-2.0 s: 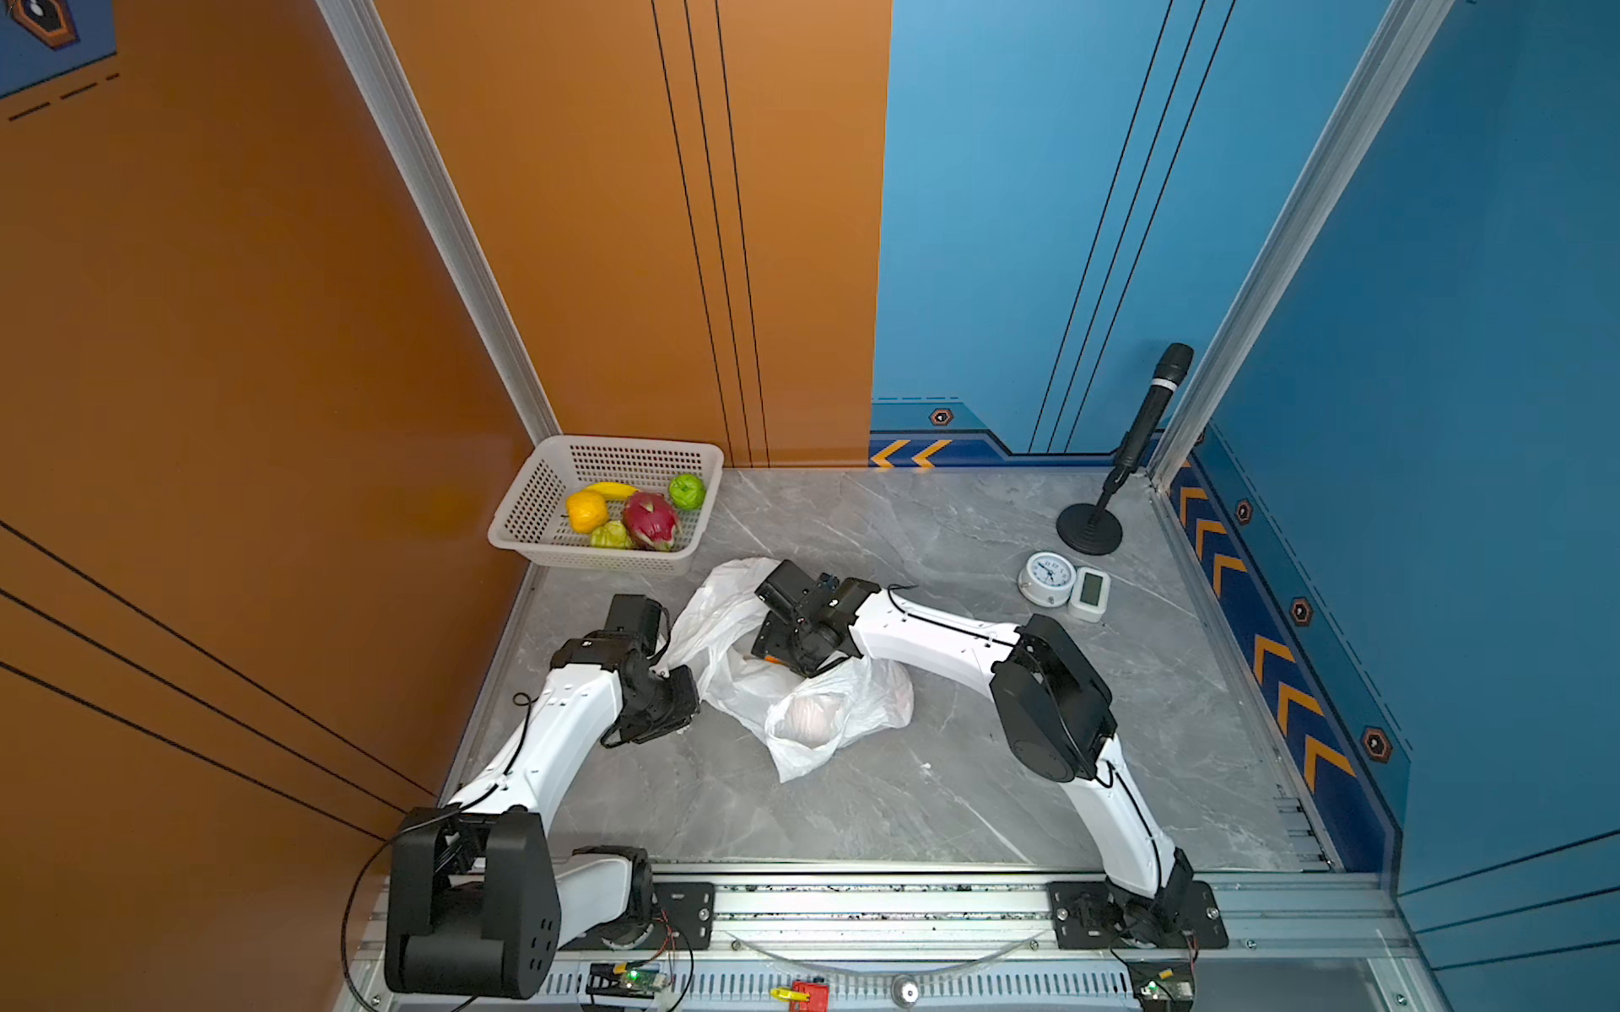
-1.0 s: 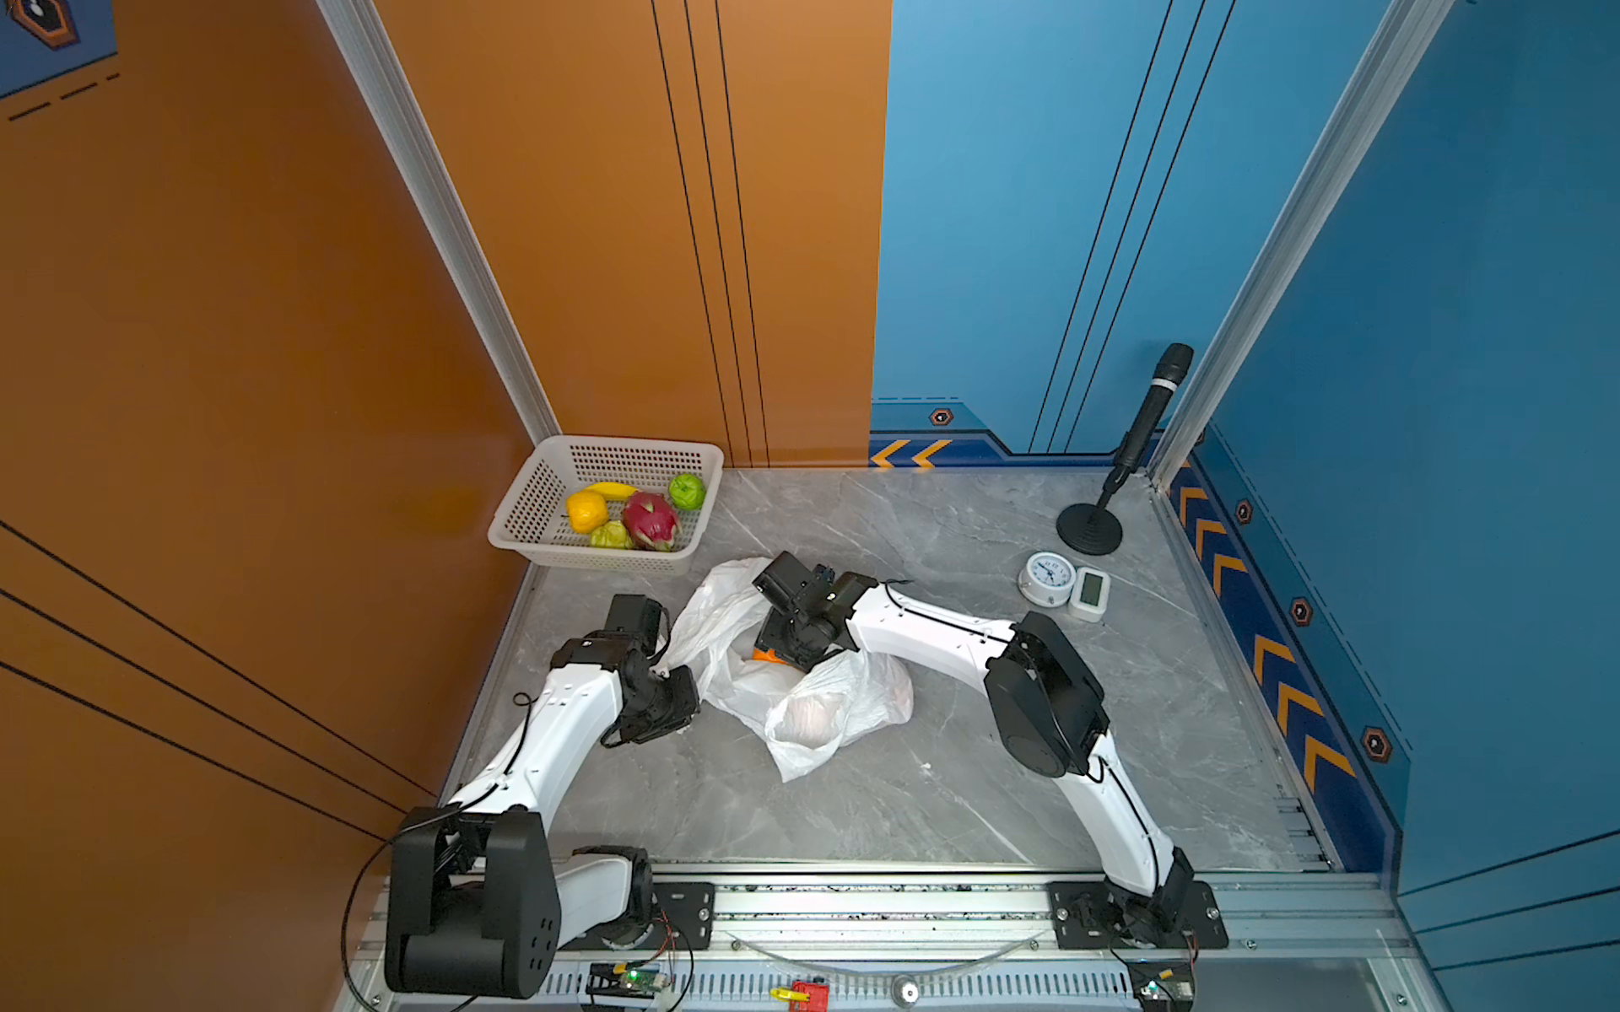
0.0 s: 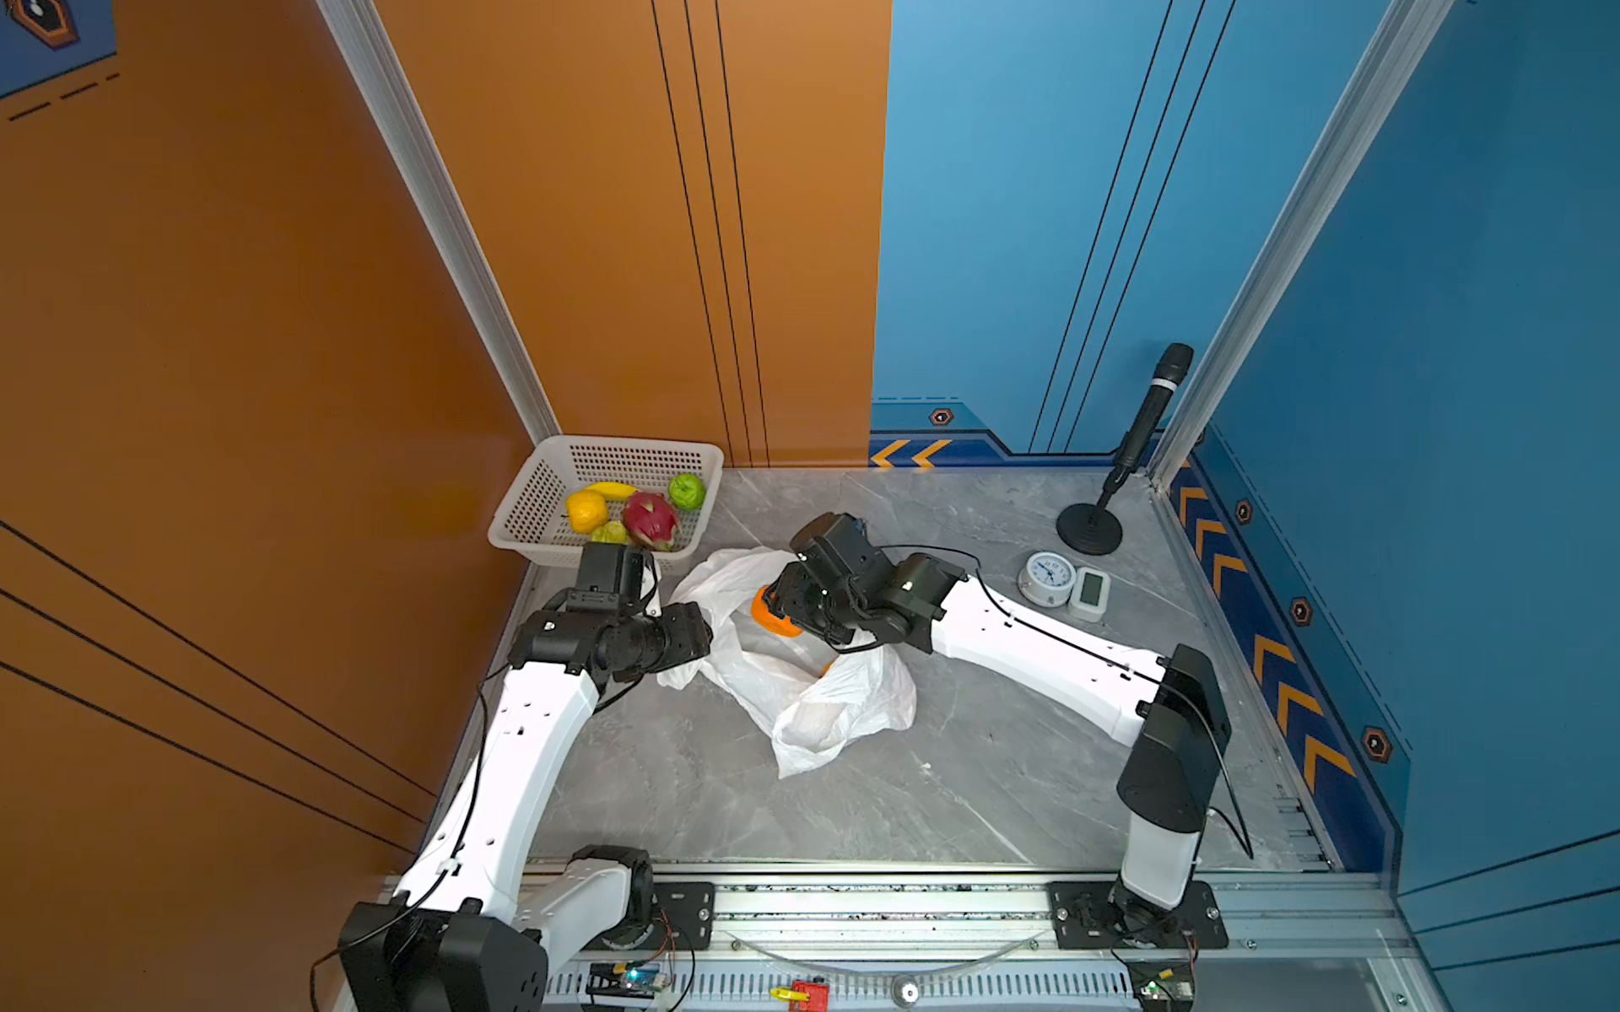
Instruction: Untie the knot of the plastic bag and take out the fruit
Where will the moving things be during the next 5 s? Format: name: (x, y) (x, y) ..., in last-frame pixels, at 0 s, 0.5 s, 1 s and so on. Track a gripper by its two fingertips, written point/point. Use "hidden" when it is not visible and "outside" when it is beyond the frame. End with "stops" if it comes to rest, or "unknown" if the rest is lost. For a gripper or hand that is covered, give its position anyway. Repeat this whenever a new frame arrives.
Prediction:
orange: (777, 610) (785, 554) (818, 511) (838, 505) (837, 507) (825, 496) hidden hidden (668, 519) stops
robot's left gripper: (667, 651)/(712, 635) (704, 574)/(753, 563) (768, 519)/(822, 541) (804, 497)/(855, 524) (833, 497)/(881, 532) (827, 486)/(859, 502) (705, 454)/(739, 445) (646, 471)/(677, 452) (656, 516)/(686, 499) (660, 543)/(688, 524) (646, 533)/(685, 508)
robot's right gripper: (768, 596)/(801, 613) (778, 538)/(804, 563) (816, 494)/(831, 528) (842, 482)/(853, 517) (840, 495)/(850, 530) (835, 483)/(850, 540) (875, 498)/(892, 559) (911, 515)/(927, 575) (912, 532)/(936, 591) stops

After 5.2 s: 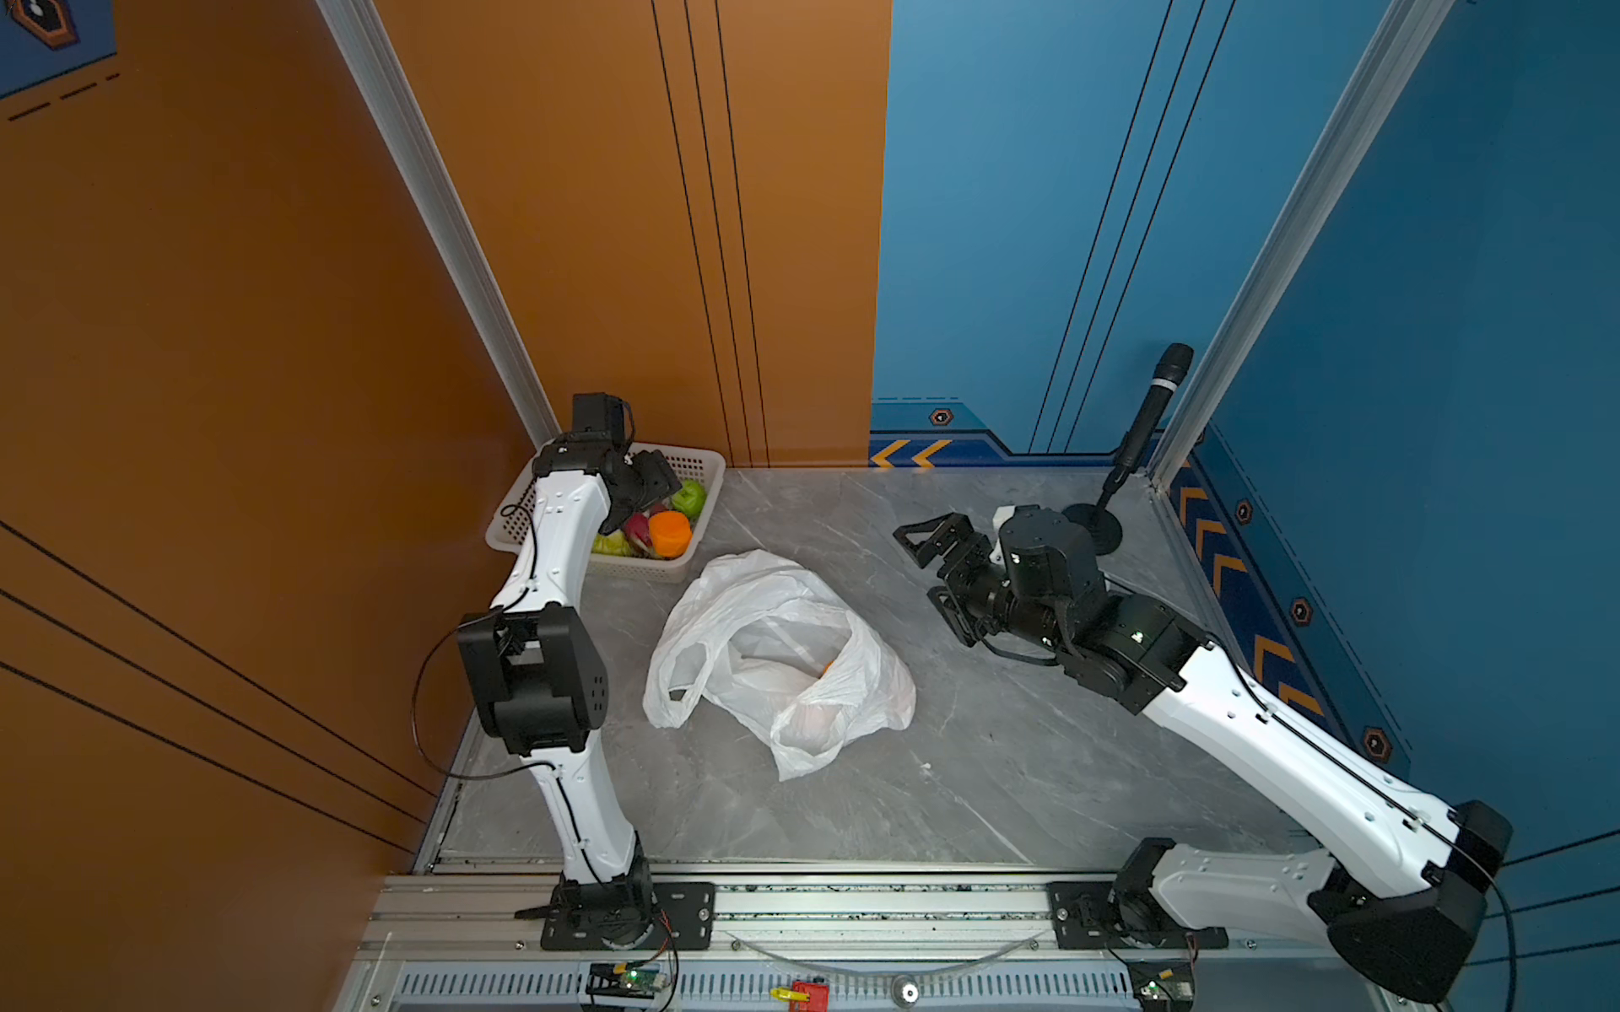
orange: hidden hidden (833, 676) (838, 676) hidden hidden hidden hidden (836, 658) (828, 636) (820, 611)
robot's left gripper: (631, 511)/(672, 484) (666, 539)/(706, 518) (688, 618)/(728, 603) (752, 660)/(789, 654) (768, 691)/(805, 693) (765, 728)/(791, 732) (761, 726)/(789, 729) (760, 724)/(787, 727) (759, 722)/(787, 724) (751, 691)/(793, 695) (752, 645)/(795, 653)
robot's right gripper: (897, 534)/(928, 591) (830, 552)/(869, 585) (779, 631)/(808, 642) (818, 660)/(845, 664) (836, 689)/(872, 691) (823, 677)/(873, 680) (818, 675)/(872, 677) (826, 673)/(864, 675) (819, 646)/(854, 652) (812, 630)/(845, 643) (808, 596)/(836, 614)

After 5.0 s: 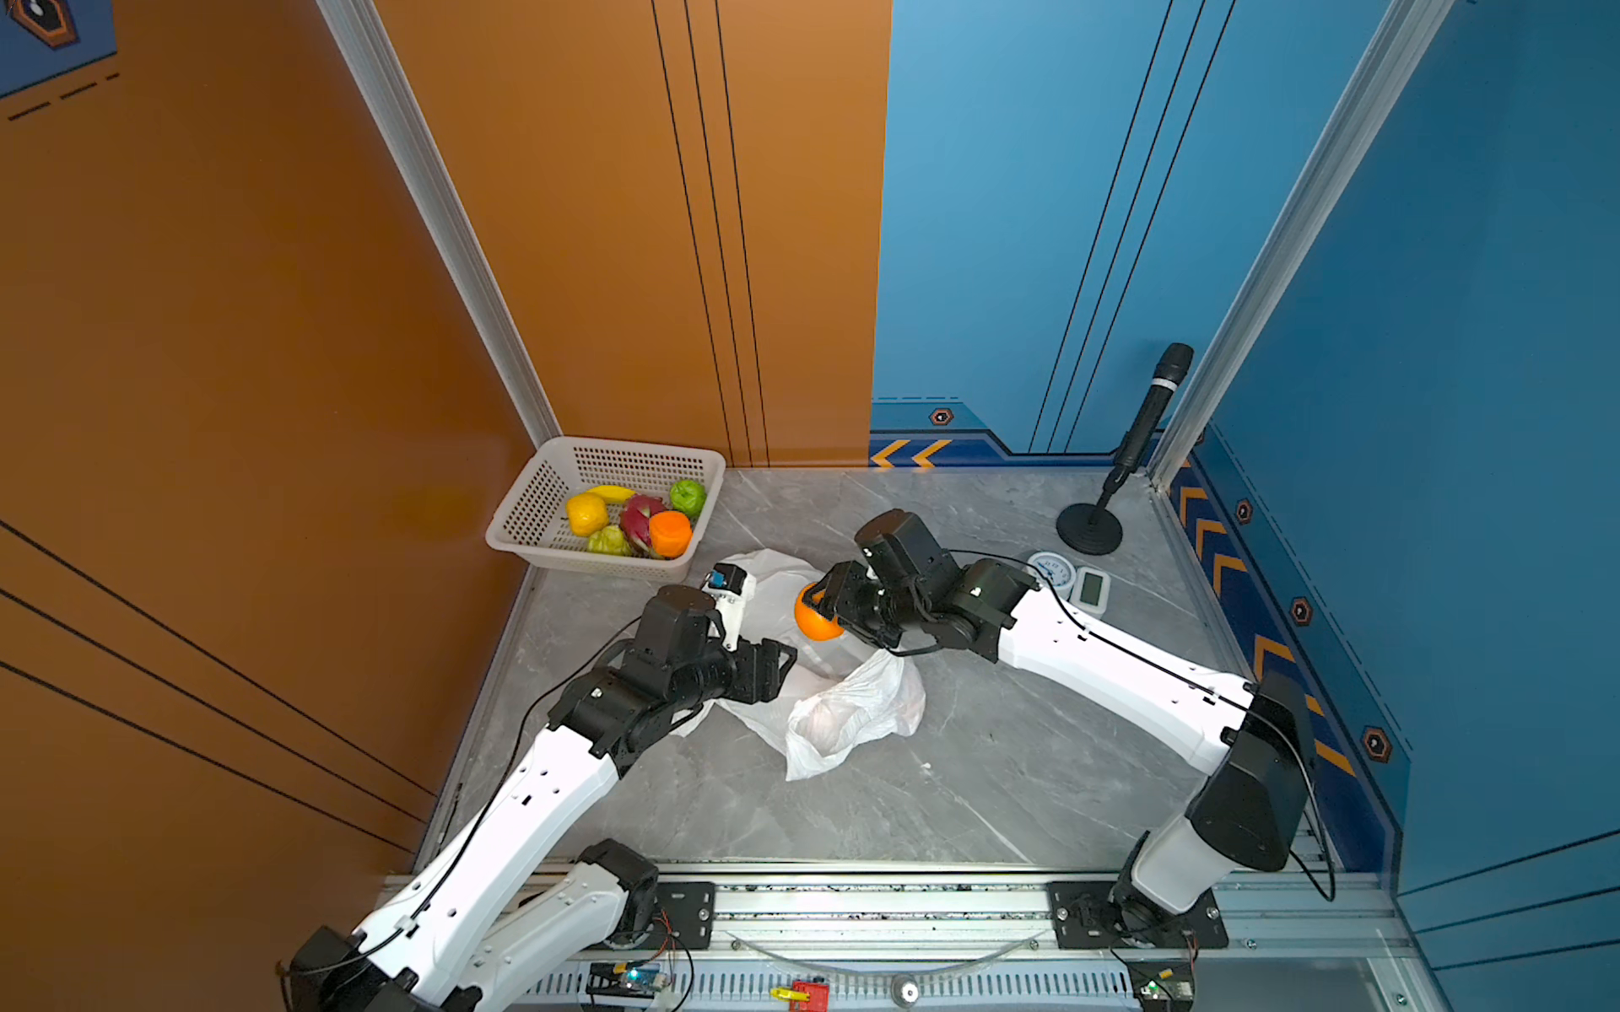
orange: (820, 615) (816, 574) (800, 565) (789, 551) (749, 500) (672, 444) hidden hidden hidden hidden hidden
robot's left gripper: (751, 648)/(795, 655) (755, 585)/(803, 608) (776, 562)/(825, 589) (791, 558)/(821, 574) (762, 501)/(794, 508) (668, 451)/(699, 441) (621, 475)/(640, 453) (587, 470)/(597, 444) (579, 476)/(586, 449) (579, 480)/(589, 440) (637, 475)/(651, 435)
robot's right gripper: (808, 599)/(837, 617) (811, 549)/(833, 575) (792, 555)/(811, 582) (789, 548)/(810, 579) (842, 484)/(867, 539) (889, 434)/(917, 484) (901, 433)/(929, 484) (877, 415)/(902, 467) (879, 404)/(902, 458) (866, 404)/(887, 457) (857, 403)/(878, 457)

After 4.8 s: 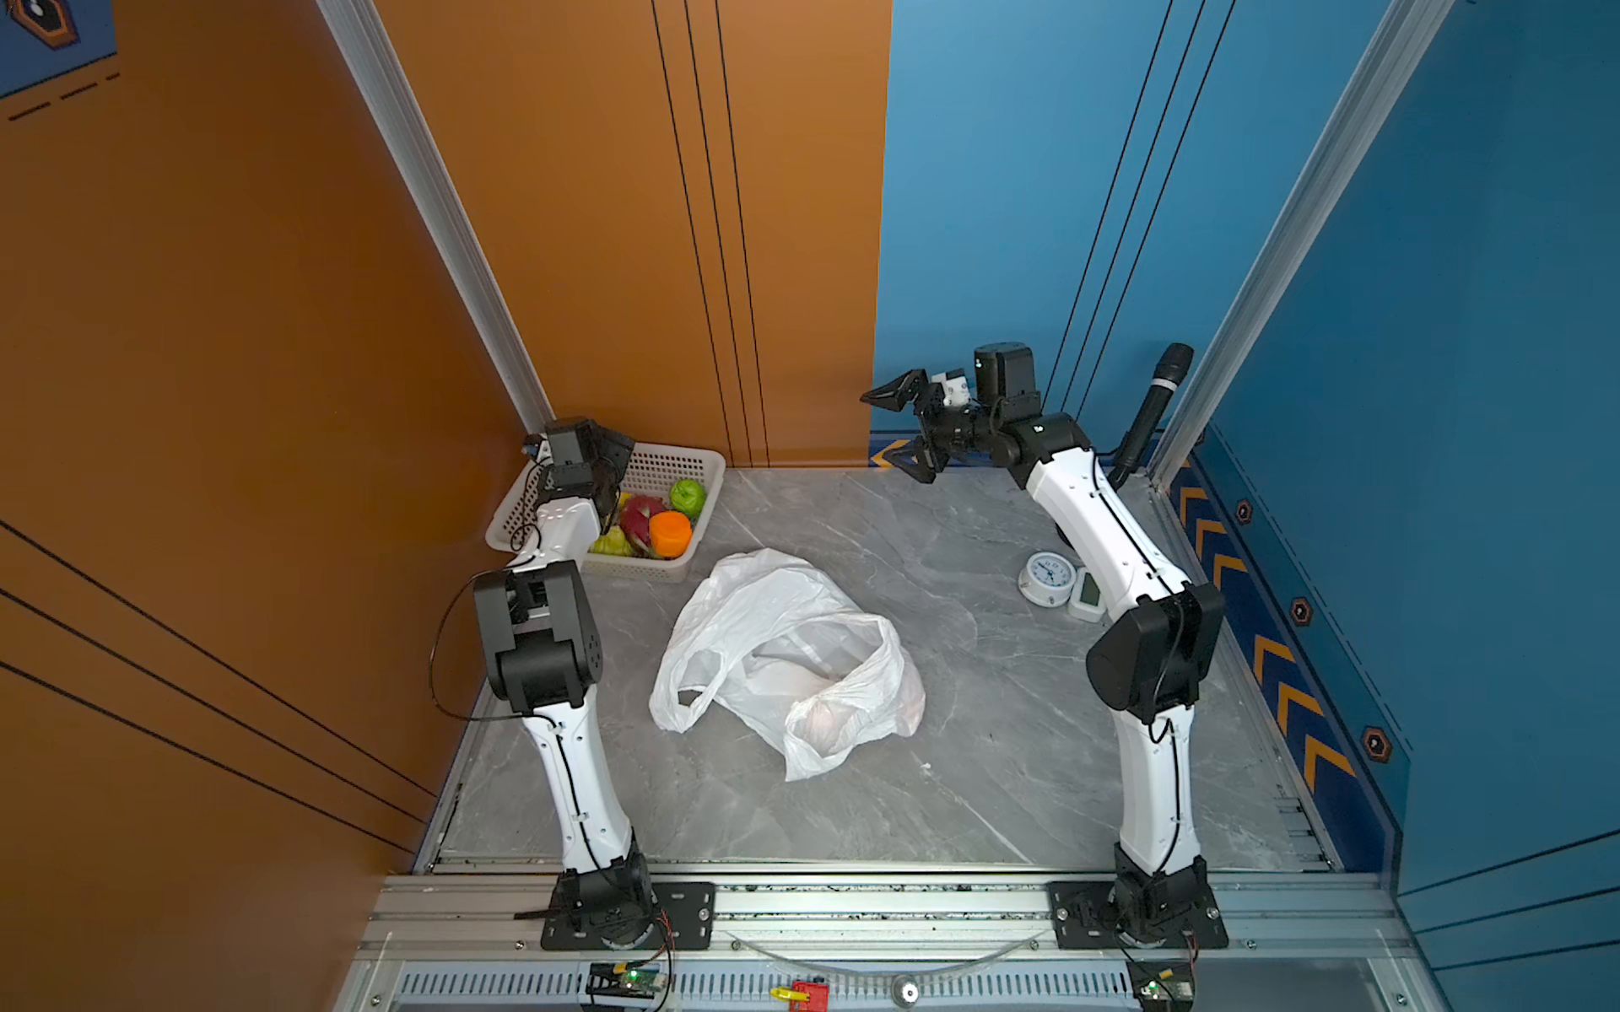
white plastic bag: (790, 660) (790, 660) (790, 660) (790, 661) (793, 663) (795, 666) (795, 672) (799, 682) (804, 686) stops
robot's left gripper: (610, 473)/(622, 433) (685, 487)/(707, 449) (717, 578)/(755, 561) (752, 665)/(792, 652) (777, 688)/(817, 680) (785, 724)/(798, 722) (777, 742)/(787, 741) (765, 739)/(794, 735) (761, 721)/(804, 704) (782, 738)/(792, 735) (784, 737)/(805, 729)
robot's right gripper: (863, 398)/(883, 453) (828, 440)/(859, 489) (807, 541)/(839, 561) (836, 661)/(864, 664) (862, 693)/(889, 695) (842, 672)/(869, 674) (825, 676)/(851, 679) (806, 717)/(846, 717) (819, 724)/(859, 722) (834, 706)/(873, 705) (858, 760)/(883, 755)

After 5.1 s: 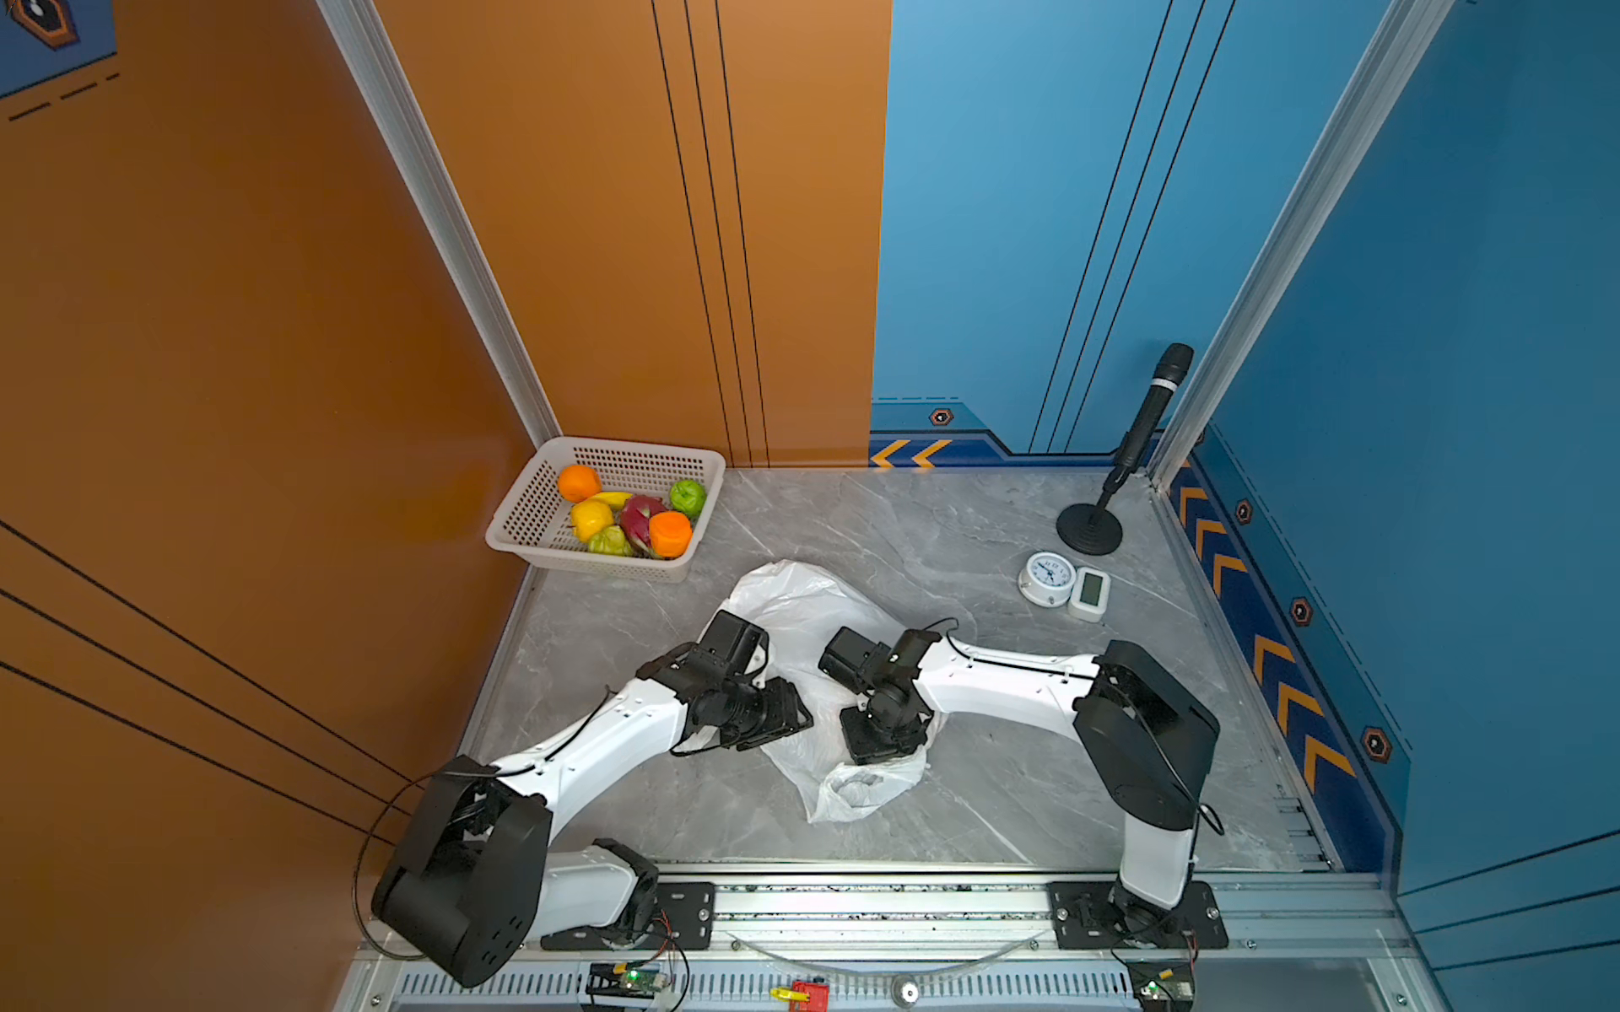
white plastic bag: (813, 688) (803, 670) (801, 656) (802, 650) (802, 650) (802, 650) (804, 649) (809, 648) (815, 648) (825, 632) (820, 635)
orange: hidden hidden (835, 683) (835, 681) (835, 678) (836, 663) (838, 643) (838, 629) (838, 620) (820, 572) (796, 572)
robot's left gripper: (784, 734)/(812, 724) (799, 721)/(825, 708) (810, 721)/(813, 720) (810, 719)/(813, 718) (810, 719)/(813, 718) (805, 724)/(808, 722) (800, 721)/(805, 719) (778, 682)/(809, 673) (774, 623)/(809, 625) (786, 576)/(836, 601) (795, 553)/(831, 570)
robot's right gripper: (857, 760)/(881, 754) (835, 738)/(860, 734) (841, 692)/(873, 693) (816, 674)/(874, 682) (812, 675)/(860, 687) (817, 662)/(855, 674) (824, 631)/(858, 647) (820, 642)/(852, 657) (821, 609)/(849, 632) (809, 552)/(825, 591) (788, 555)/(803, 599)

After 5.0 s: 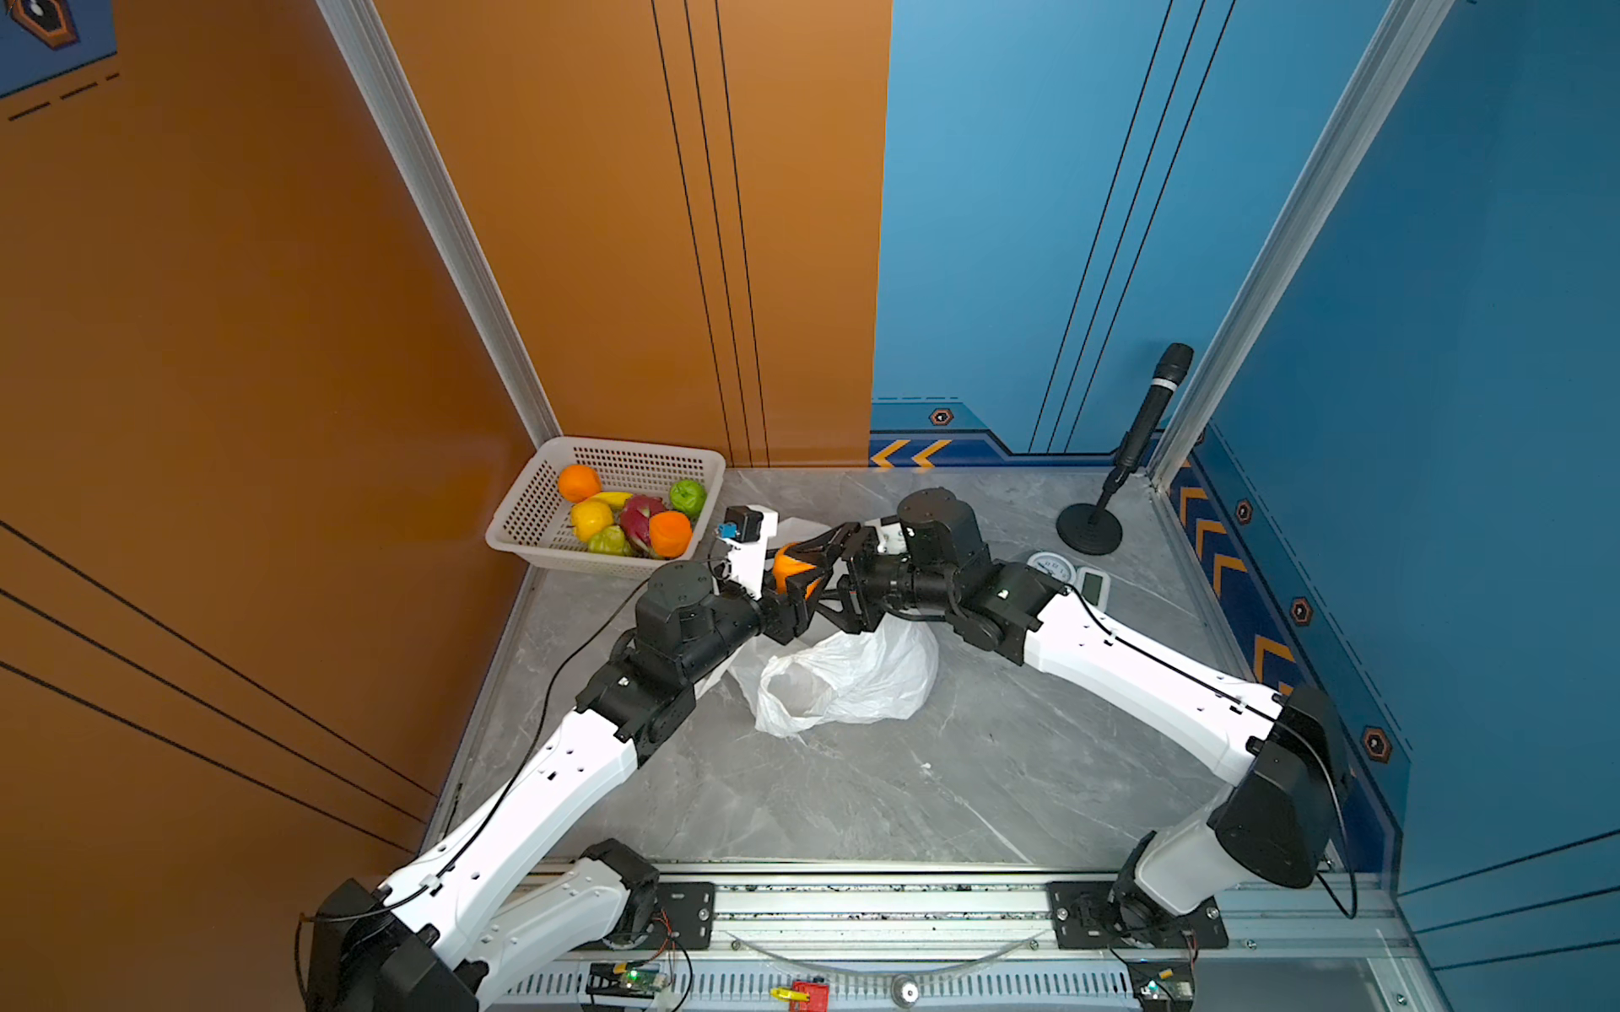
orange: (795, 572) (785, 564) (739, 514) (752, 517) hidden hidden (600, 466) (618, 471) (640, 477) (653, 478) hidden
robot's left gripper: (795, 553)/(830, 569) (780, 554)/(811, 564) (736, 507)/(767, 504) (746, 516)/(776, 512) (720, 504)/(750, 496) (636, 497)/(660, 479) (593, 461)/(604, 437) (615, 472)/(620, 448) (619, 489)/(629, 448) (643, 452)/(661, 410) (719, 477)/(751, 447)
robot's right gripper: (787, 554)/(803, 598) (785, 535)/(804, 600) (803, 512)/(822, 576) (883, 541)/(906, 610) (923, 432)/(927, 499) (877, 412)/(896, 467) (896, 383)/(911, 438) (894, 382)/(914, 430) (887, 393)/(910, 441) (890, 435)/(927, 478) (893, 532)/(952, 558)

